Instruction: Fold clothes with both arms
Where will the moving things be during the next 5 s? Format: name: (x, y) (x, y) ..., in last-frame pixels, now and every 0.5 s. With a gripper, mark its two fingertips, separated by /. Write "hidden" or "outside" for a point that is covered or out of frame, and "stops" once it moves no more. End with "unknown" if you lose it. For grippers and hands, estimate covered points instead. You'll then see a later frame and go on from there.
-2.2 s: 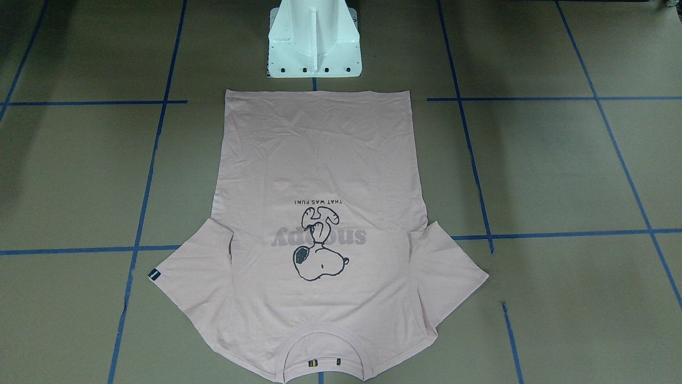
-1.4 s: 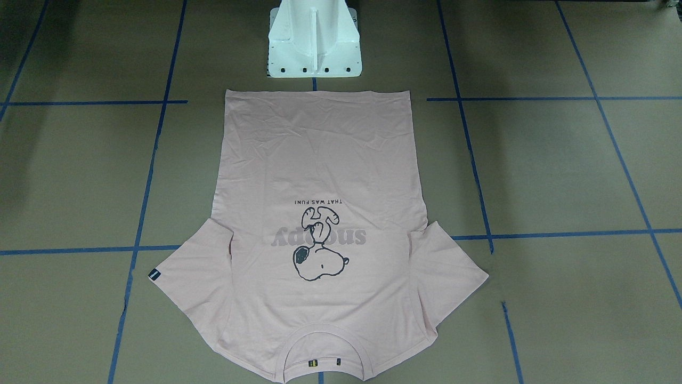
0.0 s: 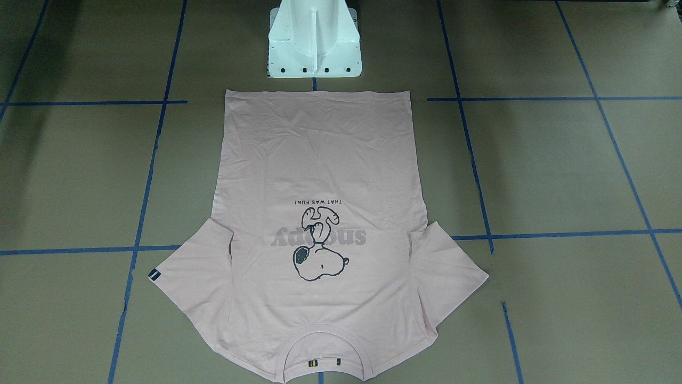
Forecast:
robot's right gripper: outside outside (82, 259)/(38, 262) (140, 270)/(101, 274) (163, 261)/(129, 266) (169, 273)/(138, 276) (175, 270)/(148, 273) (168, 273)/(145, 276) (164, 275)/(144, 277) (164, 276)/(145, 278) (159, 277)/(151, 278)

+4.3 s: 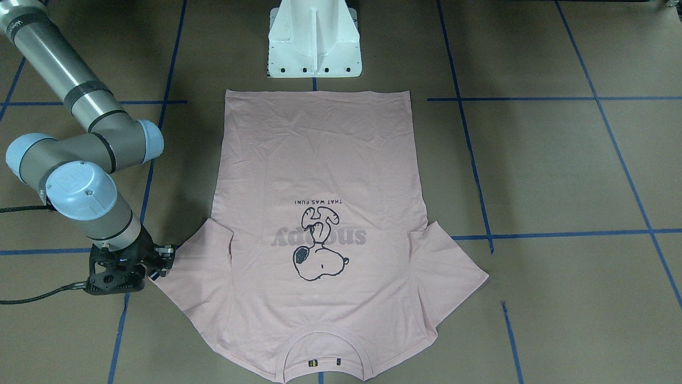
robot's right gripper: (165, 275)/(146, 277) (162, 277)/(147, 278) (161, 277)/(161, 277) (160, 275)/(158, 275) (170, 279)/(148, 282) (166, 278)/(148, 281) (165, 278)/(151, 279) (163, 279)/(162, 279) (201, 267)/(200, 267) (260, 264)/(259, 264) (269, 269)/(266, 268)

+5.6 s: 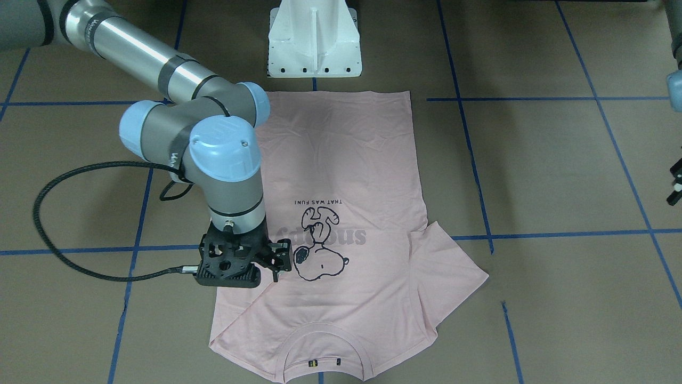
robot's left gripper: outside/(672, 204) (623, 254)/(578, 236) (529, 280)/(500, 274) (508, 292)/(484, 289) (500, 289)/(480, 287) (493, 284)/(475, 282) (482, 280)/(481, 279) (467, 277)/(467, 277) (422, 270)/(422, 270) (388, 268)/(387, 268) (395, 267)/(371, 268)
robot's right gripper: (274, 278)/(231, 276) (184, 273)/(129, 282) (120, 261)/(64, 275) (115, 261)/(60, 275) (114, 261)/(59, 275) (114, 261)/(58, 275) (114, 261)/(58, 275) (114, 261)/(58, 275) (115, 261)/(59, 275) (117, 261)/(62, 274) (134, 249)/(80, 264)

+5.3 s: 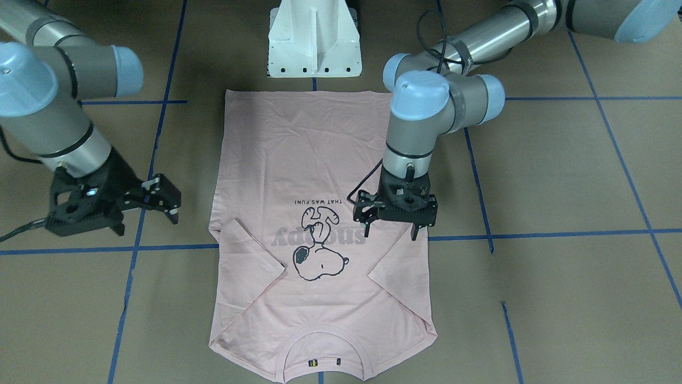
robot's left gripper: (410, 239)/(368, 235) (418, 171)/(378, 161) (413, 111)/(380, 103) (415, 93)/(391, 92) (417, 98)/(398, 97) (413, 97)/(399, 97) (410, 96)/(399, 96) (404, 96)/(404, 96) (402, 94)/(402, 94) stops
robot's right gripper: (179, 218)/(129, 230) (234, 133)/(194, 141) (251, 85)/(218, 88) (257, 71)/(227, 73) (257, 70)/(227, 73) (257, 70)/(226, 73) (256, 72)/(225, 74) (255, 73)/(225, 75) (244, 83)/(224, 82) (238, 90)/(222, 87) (236, 94)/(221, 92)

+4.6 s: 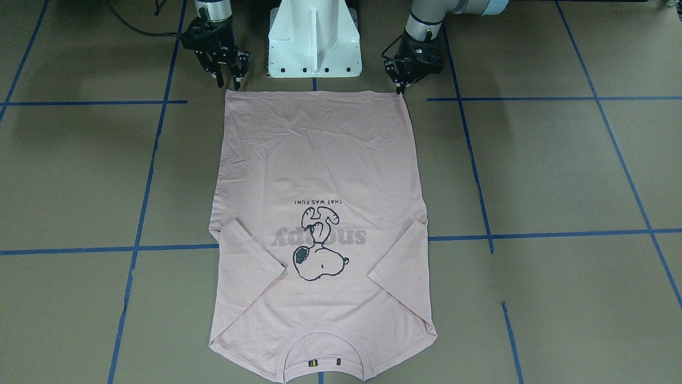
pink Snoopy T-shirt: (321, 237) (321, 237) (321, 237) (321, 237) (320, 235) (321, 223) (323, 205) (325, 187) (327, 194) (329, 202) (330, 209)
robot's left gripper: (399, 94)/(399, 94) (398, 93)/(398, 93) (398, 94)/(398, 94) (398, 93)/(398, 93) (394, 89)/(393, 89) (393, 21)/(392, 21) outside (398, 79)/(397, 79) (407, 135)/(406, 135) (425, 173)/(424, 173) (444, 239)/(442, 239)
robot's right gripper: (237, 91)/(222, 88) (236, 96)/(220, 93) (235, 97)/(221, 95) (230, 97)/(228, 96) (228, 93)/(228, 93) (219, 36)/(219, 36) (215, 14)/(215, 14) (228, 66)/(228, 66) (232, 137)/(231, 136) (218, 173)/(217, 173) (218, 244)/(217, 244)

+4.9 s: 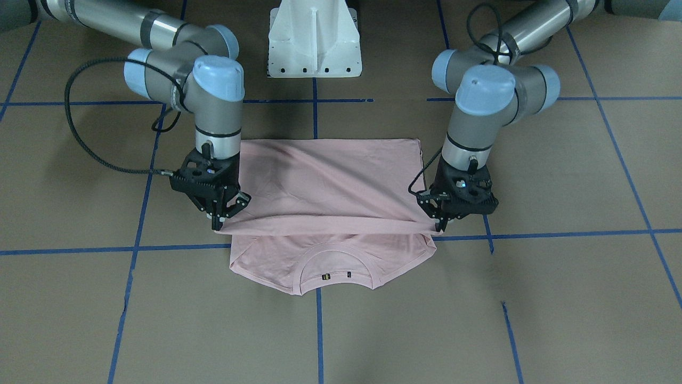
pink Snoopy T-shirt: (330, 209) (330, 211) (330, 212) (330, 213) (330, 213) (330, 213) (333, 214) (337, 214) (363, 227) (390, 257) (403, 274)
robot's left gripper: (438, 224)/(437, 224) (463, 256)/(441, 253) (479, 222)/(439, 215) (446, 162)/(415, 157) (423, 147)/(403, 144) (422, 147)/(404, 145) (418, 148)/(406, 147) (429, 156)/(429, 156) (479, 208)/(479, 208) (515, 309)/(515, 309) (523, 354)/(521, 354)
robot's right gripper: (218, 228)/(218, 228) (215, 270)/(193, 266) (220, 252)/(176, 252) (219, 245)/(174, 246) stops

